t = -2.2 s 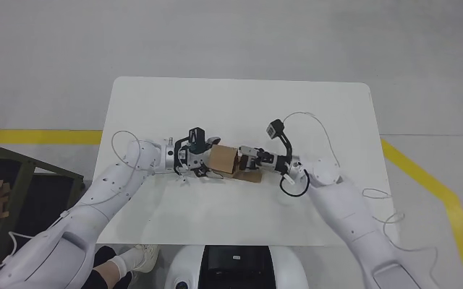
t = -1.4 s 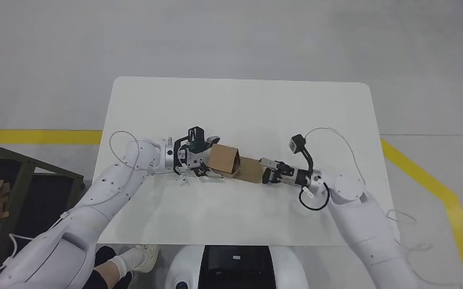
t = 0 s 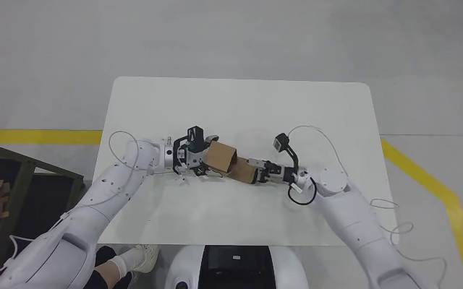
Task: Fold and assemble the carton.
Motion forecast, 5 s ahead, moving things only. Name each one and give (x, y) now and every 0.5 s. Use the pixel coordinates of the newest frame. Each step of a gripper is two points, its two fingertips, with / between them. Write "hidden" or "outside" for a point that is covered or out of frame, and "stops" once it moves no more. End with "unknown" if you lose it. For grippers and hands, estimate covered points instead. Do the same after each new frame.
robot's right gripper: (249, 161)/(248, 175) (249, 157)/(243, 170) (247, 151)/(236, 163) (240, 153)/(234, 163) (232, 155)/(232, 159) (234, 155)/(235, 159) (236, 156)/(237, 158) (233, 156)/(235, 158) (231, 154)/(233, 157) (237, 158)/(237, 158) (230, 163)/(231, 163)

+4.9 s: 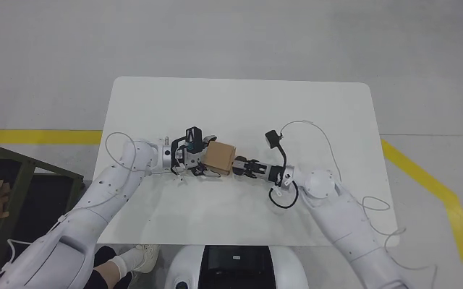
brown cardboard carton: (219, 158) (218, 158) (218, 158) (218, 158) (218, 158) (218, 158) (221, 153) (225, 147) stops
robot's left gripper: (216, 137)/(219, 177) (216, 137)/(220, 178) (207, 134)/(212, 174) (164, 103)/(179, 143) (124, 71)/(148, 103) (110, 61)/(137, 90) stops
robot's right gripper: (232, 163)/(232, 163) (228, 161)/(228, 161) (232, 156)/(236, 159) (239, 156)/(245, 161) (226, 182)/(236, 175) (204, 204)/(218, 192) (205, 182)/(220, 178) (221, 155)/(238, 153) (224, 170)/(244, 152) (218, 173)/(244, 143) (214, 172)/(241, 141)

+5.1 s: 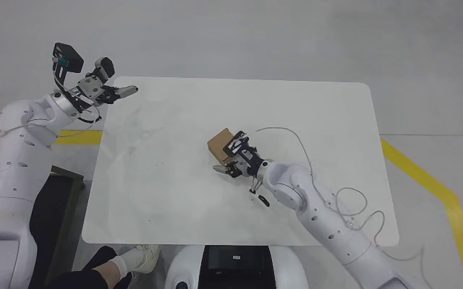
brown cardboard carton: (225, 147) (224, 146) (223, 142) (215, 140) (227, 133) (260, 120) (260, 134) (242, 139) (253, 136) (255, 143) (252, 146)
robot's right gripper: (214, 170)/(240, 140) (214, 167)/(241, 138) (218, 157)/(237, 138) (211, 156)/(231, 136) (235, 152)/(238, 132) (295, 124)/(260, 120) (289, 144)/(253, 139) (243, 148)/(250, 136) (250, 149)/(273, 135) (248, 156)/(270, 142) (242, 162)/(271, 142)

